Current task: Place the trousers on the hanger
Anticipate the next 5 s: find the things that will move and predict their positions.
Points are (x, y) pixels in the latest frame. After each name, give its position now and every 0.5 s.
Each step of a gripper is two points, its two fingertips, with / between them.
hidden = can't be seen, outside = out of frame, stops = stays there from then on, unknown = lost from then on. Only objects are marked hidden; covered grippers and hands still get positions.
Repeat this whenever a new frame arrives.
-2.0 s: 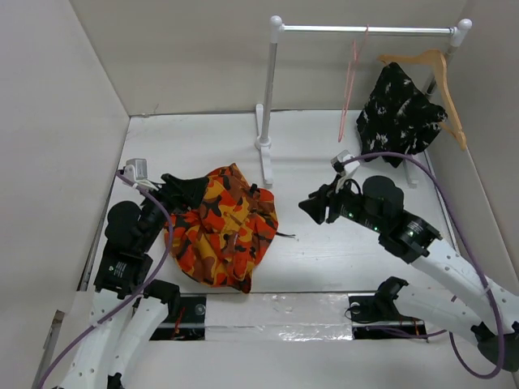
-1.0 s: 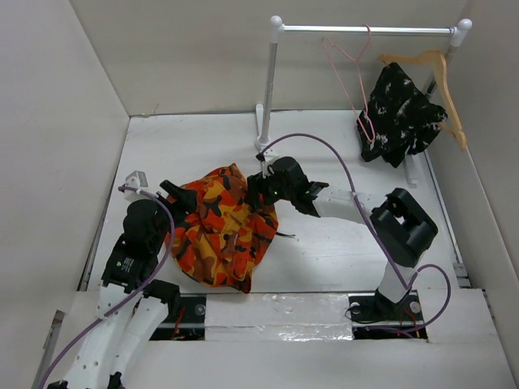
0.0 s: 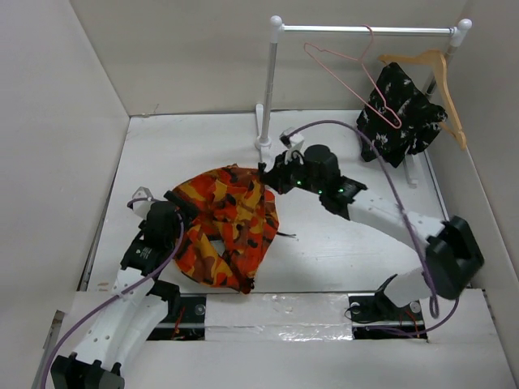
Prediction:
orange camouflage trousers: (225, 224) (250, 217) (254, 219) (256, 221) (256, 221) (257, 221) (254, 220) (256, 222) (262, 225) stops
robot's left gripper: (176, 223)/(192, 205) (180, 225)/(199, 206) (186, 224)/(205, 204) (193, 227)/(211, 206) (186, 233)/(204, 211) (184, 241)/(204, 221) (203, 208)/(205, 206) (163, 179)/(165, 177) (195, 146)/(223, 139) (184, 193)/(196, 186) (181, 241)/(200, 223)
robot's right gripper: (262, 177)/(262, 177) (316, 158)/(316, 158) (333, 163)/(333, 163) (331, 183)/(331, 183) (333, 183)/(333, 183) (338, 183)/(338, 183) (336, 188)/(336, 188) (327, 197)/(327, 197) (362, 175)/(362, 175) (362, 186)/(362, 186) (345, 194)/(345, 194)

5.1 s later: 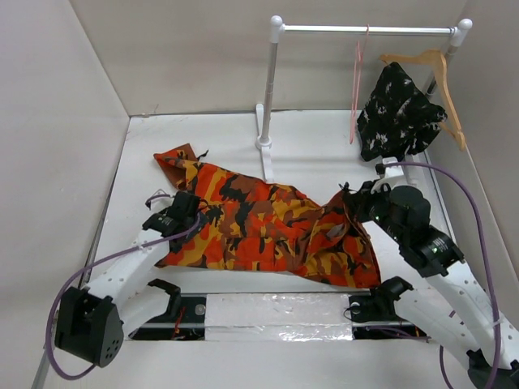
orange camouflage trousers: (264, 227) (266, 223) (270, 215) (268, 213) (249, 209) (219, 222) (262, 230) (274, 230) (270, 224) (278, 218) (290, 214)
robot's left gripper: (180, 241)/(200, 222) (198, 199)/(199, 197) (177, 201)/(192, 183) (182, 215)/(187, 208) (147, 167)/(148, 165) (58, 99)/(59, 96) (203, 123)/(209, 120) (186, 164)/(206, 151) (194, 219)/(199, 215) (187, 204)/(189, 202) (204, 229)/(214, 221)
robot's right gripper: (343, 196)/(343, 196) (333, 199)/(333, 199) (332, 200)/(332, 200) (332, 201)/(332, 201) (309, 215)/(309, 215) (335, 216)/(335, 216) (357, 222)/(357, 222) (352, 197)/(352, 197) (345, 190)/(345, 190) (380, 180)/(380, 180) (398, 179)/(406, 185)

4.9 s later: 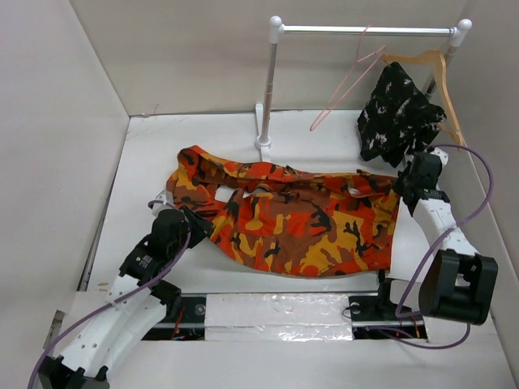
robot's left gripper: (204, 228)/(211, 223) (189, 209)/(204, 199) (188, 212)/(200, 203) (202, 201)/(212, 196) (206, 203)/(208, 202) (184, 165)/(187, 164) (176, 162)/(182, 160) (187, 178)/(199, 175) (192, 184)/(203, 180) (194, 188)/(205, 185) (191, 180)/(193, 179)
robot's right gripper: (400, 184)/(401, 184) (373, 166)/(393, 173) (299, 204)/(299, 204) (257, 251)/(267, 241) (231, 271)/(246, 256) (235, 252)/(235, 252) (251, 267)/(251, 267) (254, 276)/(254, 276) (252, 276)/(252, 276) (251, 278)/(251, 278) (247, 284)/(247, 284)

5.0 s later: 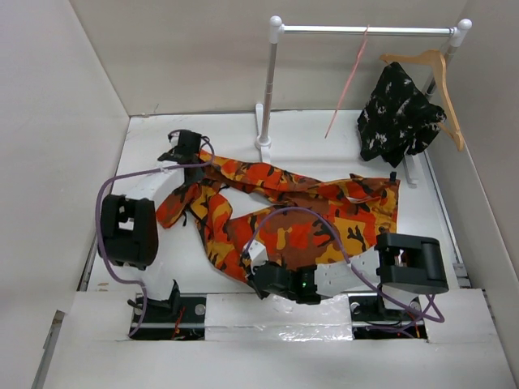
robot's left gripper: (191, 180)/(193, 179) (138, 89)/(140, 88) (130, 134)/(143, 128) (198, 148)/(212, 142) (204, 178)/(217, 170) (206, 178)/(216, 171) (207, 180)/(216, 173) (210, 177)/(215, 173) (211, 176)/(217, 171) (215, 171)/(217, 170) (221, 136)/(223, 134)
robot's right gripper: (247, 284)/(247, 284) (258, 298)/(258, 298) (263, 300)/(269, 293) (307, 218)/(307, 218) (310, 207)/(327, 202) (292, 203)/(308, 195) (287, 196)/(301, 188) (299, 191)/(299, 191) (291, 189)/(305, 181) (296, 191)/(296, 191) (308, 163)/(308, 163)

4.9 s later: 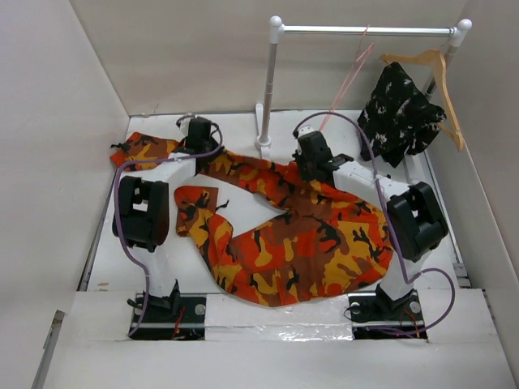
orange camouflage trousers: (280, 222) (281, 216) (281, 216) (281, 216) (284, 216) (294, 220) (294, 220) (294, 220) (294, 220) (292, 221) (291, 223)
robot's left gripper: (218, 150)/(219, 149) (210, 145)/(224, 135) (263, 202)/(282, 200) (271, 217)/(285, 217) (281, 229)/(283, 229) (281, 227)/(302, 229) (183, 169)/(194, 156) (152, 179)/(161, 164) (143, 172)/(153, 158) (135, 161)/(146, 148) (132, 153)/(144, 140)
robot's right gripper: (305, 172)/(305, 172) (307, 158)/(323, 157) (380, 167)/(389, 171) (379, 187)/(393, 199) (396, 189)/(396, 189) (414, 165)/(428, 181) (313, 207)/(313, 207) (273, 235)/(279, 230) (225, 185)/(236, 178) (238, 186)/(239, 186) (245, 205)/(261, 193)

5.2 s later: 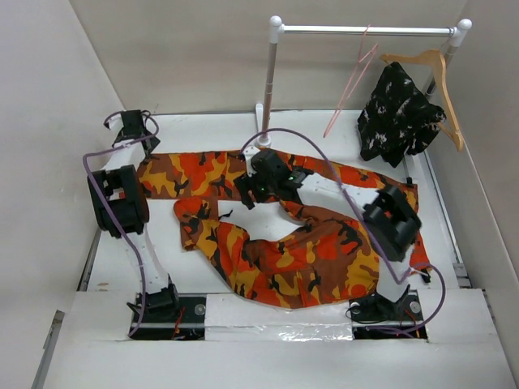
orange camouflage trousers: (290, 224) (290, 224) (290, 224) (291, 224) (298, 222) (305, 218) (305, 219) (305, 219) (304, 219) (298, 220) (290, 219)
robot's left gripper: (141, 158)/(152, 146) (166, 177)/(170, 173) (139, 170)/(151, 162) (153, 185)/(170, 178) (156, 183)/(174, 174) (179, 198)/(192, 189) (202, 200)/(213, 191) (205, 191)/(214, 183) (207, 179)/(208, 178) (154, 165)/(155, 164) (139, 184)/(141, 183)
robot's right gripper: (242, 201)/(258, 190) (220, 237)/(225, 230) (180, 225)/(192, 213) (187, 216)/(187, 216) (220, 171)/(220, 171) (272, 194)/(277, 193) (268, 177)/(280, 174) (284, 208)/(296, 203) (313, 211)/(317, 211) (363, 200)/(381, 212) (359, 192)/(371, 204)

